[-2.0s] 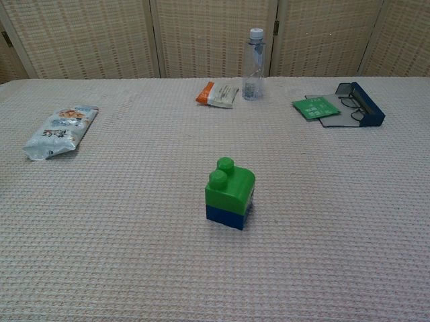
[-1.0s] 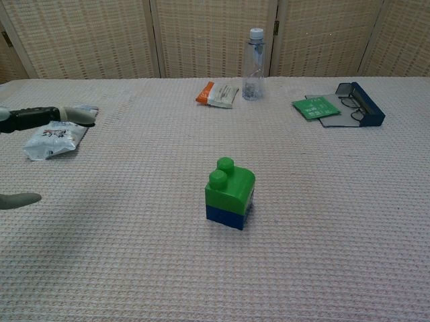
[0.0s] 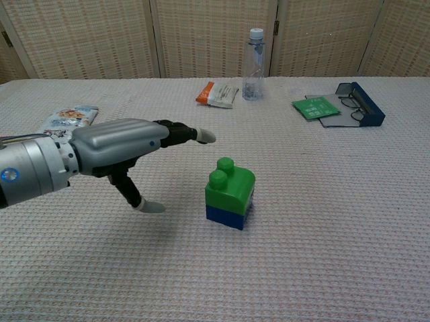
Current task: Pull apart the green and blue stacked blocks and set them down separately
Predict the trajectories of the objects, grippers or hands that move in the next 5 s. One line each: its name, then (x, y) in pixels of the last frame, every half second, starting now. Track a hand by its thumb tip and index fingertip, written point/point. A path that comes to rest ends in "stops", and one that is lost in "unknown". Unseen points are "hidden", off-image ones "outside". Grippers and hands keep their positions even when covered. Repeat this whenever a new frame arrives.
green toy block: (230, 187) (230, 187) (230, 187) (229, 189) (226, 192) (228, 178) (218, 160) (207, 136) (197, 113) (196, 107) (199, 111)
blue toy block: (230, 203) (230, 203) (230, 204) (229, 205) (227, 208) (230, 194) (224, 179) (215, 156) (208, 134) (208, 128) (211, 131)
left robot hand: (165, 209)/(215, 140) (192, 212)/(243, 148) (201, 218)/(250, 163) (206, 215)/(251, 167) (209, 212)/(247, 174) (214, 199)/(246, 158) (206, 184)/(235, 136) (196, 159)/(221, 110) (187, 135)/(212, 86) (187, 129)/(208, 80) (190, 132)/(213, 85)
right robot hand: outside outside outside outside outside outside outside (396, 168)/(365, 112) (342, 166)/(317, 122) (268, 146)/(251, 107) (236, 140)/(222, 102)

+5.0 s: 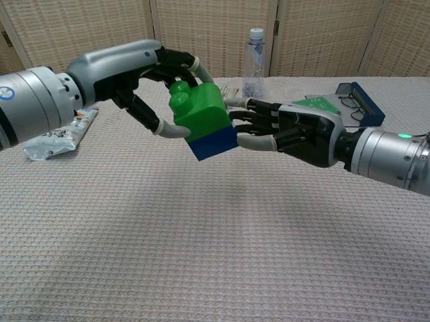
green toy block: (199, 111) (202, 110) (201, 111) (204, 106) (211, 89) (186, 91) (148, 131) (141, 170) (144, 186) (148, 187) (148, 187)
blue toy block: (211, 131) (213, 132) (212, 133) (215, 133) (221, 143) (246, 145) (311, 141) (351, 163) (359, 171) (346, 180) (346, 180)
left robot hand: (190, 132)/(213, 85) (193, 132)/(215, 84) (193, 132)/(215, 85) (195, 128)/(216, 80) (201, 108)/(220, 61) (175, 112)/(196, 65) (138, 151)/(158, 107) (132, 188)/(149, 147) (132, 203)/(157, 158) (114, 189)/(145, 120) (47, 167)/(89, 89)
right robot hand: (236, 140)/(222, 102) (221, 147)/(215, 112) (214, 146)/(212, 114) (217, 147)/(215, 115) (223, 160)/(223, 127) (250, 164)/(247, 125) (318, 160)/(304, 115) (359, 182)/(338, 141) (371, 189)/(343, 149) (375, 173)/(339, 121) outside

